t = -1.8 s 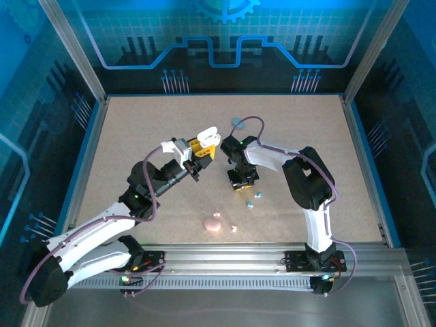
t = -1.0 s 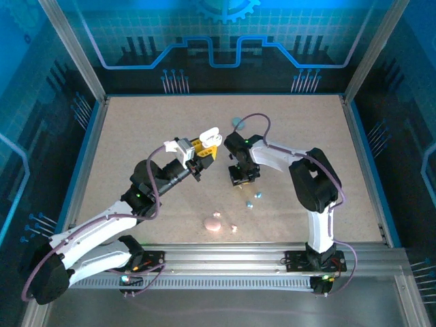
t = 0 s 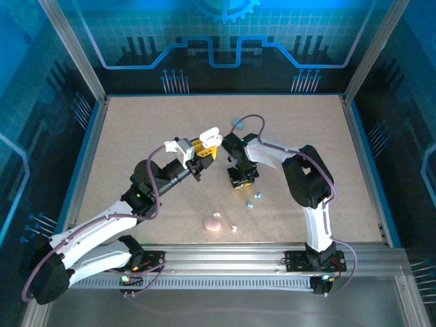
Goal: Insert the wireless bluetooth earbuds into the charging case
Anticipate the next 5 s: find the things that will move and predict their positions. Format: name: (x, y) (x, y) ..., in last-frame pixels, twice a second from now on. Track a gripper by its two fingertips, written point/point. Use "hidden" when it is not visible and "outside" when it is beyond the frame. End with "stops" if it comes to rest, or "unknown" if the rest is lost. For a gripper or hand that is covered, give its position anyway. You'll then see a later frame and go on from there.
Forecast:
white charging case: (211, 138) (211, 138) (211, 138) (211, 138) (209, 136) (217, 138) (230, 137) (235, 137) (234, 135) (235, 135) (237, 138)
robot's left gripper: (211, 141)/(215, 145) (211, 141)/(215, 145) (211, 141)/(215, 145) (211, 141)/(215, 145) (210, 140)/(214, 144) (217, 142)/(221, 145) (235, 141)/(239, 144) (236, 139)/(240, 142) (235, 138)/(239, 140) stops
robot's right gripper: (238, 187)/(244, 185) (237, 185)/(245, 183) (238, 185)/(244, 183) (238, 185)/(244, 183) (239, 177)/(245, 176) (246, 140)/(253, 139) (238, 129)/(244, 128) (232, 129)/(238, 128) (230, 131)/(237, 130) stops

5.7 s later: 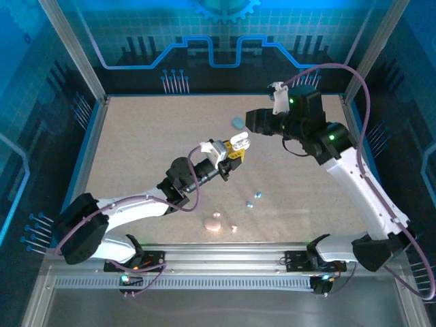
white charging case: (240, 141) (242, 147) (243, 149) (243, 150) (239, 147) (227, 140) (214, 150) (212, 158) (210, 161) stops
white earbud: (245, 142) (247, 149) (249, 150) (249, 150) hidden hidden hidden hidden hidden hidden hidden
robot's left gripper: (240, 144)/(244, 149) (241, 149)/(245, 154) (242, 150)/(245, 156) (241, 150)/(245, 155) (241, 149)/(245, 155) (224, 141)/(228, 144) (213, 152)/(217, 152) (213, 162)/(217, 160) (205, 165)/(212, 162) (193, 159)/(205, 156) (180, 146)/(192, 144)
robot's right gripper: (247, 117)/(258, 116) (236, 132)/(247, 131) (238, 136)/(247, 135) (241, 138)/(250, 136) (241, 138)/(250, 137) (266, 137)/(277, 139) (265, 143)/(275, 146) (262, 147)/(272, 150) (260, 149)/(269, 152) (248, 158)/(258, 159) (229, 229)/(233, 214)

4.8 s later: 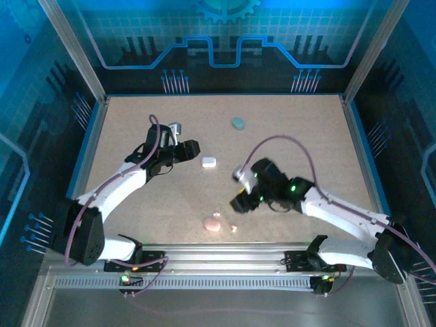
pink charging case: (213, 224) (213, 224) (213, 224) (213, 224) (221, 193) (229, 162) (228, 157) (228, 152) (230, 144) (230, 142) (230, 141)
robot's left gripper: (185, 150)/(197, 147) (174, 145)/(188, 144) (171, 145)/(186, 144) (171, 144)/(186, 144) (171, 144)/(185, 144) (202, 139)/(212, 139) (221, 152)/(228, 152) (224, 150)/(227, 150) (225, 145)/(227, 143) (225, 142)/(226, 140) (224, 141)/(226, 139)
robot's right gripper: (232, 201)/(240, 192) (223, 233)/(225, 217) (217, 230)/(219, 215) (215, 231)/(216, 219) (214, 224)/(215, 216) (229, 170)/(233, 162) (227, 163)/(230, 155) (228, 160)/(233, 149) (232, 154)/(238, 141) (230, 151)/(236, 138) (230, 149)/(236, 137)

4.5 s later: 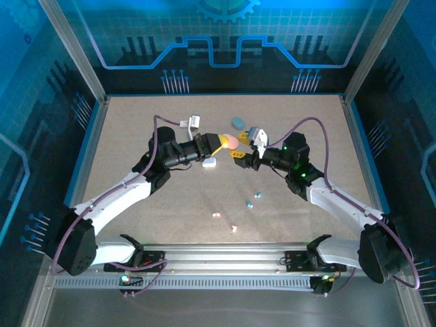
pink charging case: (230, 142) (230, 141) (229, 140) (229, 140) (229, 140) (228, 140) (225, 141) (223, 143) (222, 147) stops
robot's left gripper: (225, 142)/(226, 140) (224, 141)/(226, 139) (224, 141)/(226, 139) (224, 141)/(225, 139) (224, 141)/(225, 139) (224, 141)/(225, 139) (222, 142)/(226, 139) (216, 144)/(223, 158) (219, 145)/(223, 158) (220, 146)/(224, 158) (221, 148)/(223, 157)
robot's right gripper: (230, 151)/(236, 138) (230, 149)/(236, 137) (230, 149)/(236, 137) (229, 147)/(235, 135) (229, 148)/(235, 135) (229, 148)/(234, 136) (229, 145)/(233, 137) (228, 149)/(228, 141) (227, 152)/(227, 144) stops

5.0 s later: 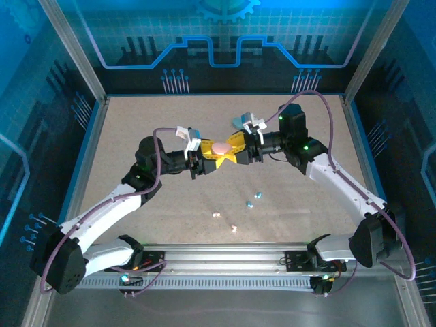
pink charging case: (221, 149) (223, 150) (223, 150) (223, 150) (224, 152) (224, 151) (224, 151) (224, 151) (224, 151) (222, 150) (209, 142)
robot's left gripper: (221, 148)/(223, 157) (221, 150)/(223, 158) (222, 152)/(224, 160) (222, 153)/(225, 161) (223, 154)/(225, 163) (224, 152)/(228, 166) (226, 154)/(228, 163) (226, 153)/(228, 164) (226, 154)/(228, 162) (224, 153)/(227, 160) (212, 143)/(216, 150)
robot's right gripper: (227, 154)/(226, 146) (226, 151)/(227, 141) (227, 146)/(229, 137) (224, 145)/(225, 137) (224, 145)/(224, 143) (224, 143)/(225, 141) (224, 144)/(224, 141) (224, 145)/(224, 142) (224, 146)/(225, 139) (237, 129)/(243, 120) (245, 153)/(252, 153)

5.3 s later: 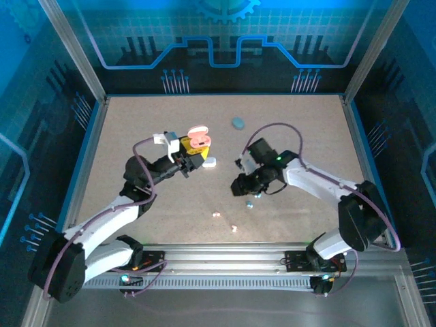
pink earbud: (234, 228) (234, 228) (234, 228) (235, 213) (237, 197) (239, 190) (235, 193) (232, 195) stops
robot's right gripper: (233, 194)/(239, 193) (230, 221)/(239, 219) (231, 226)/(238, 224) (231, 224)/(236, 223) (236, 190)/(241, 190) (237, 189)/(243, 188) (233, 190)/(239, 190) (230, 188)/(236, 187) (226, 189)/(233, 188) (228, 192)/(235, 190) (228, 193)/(233, 192)

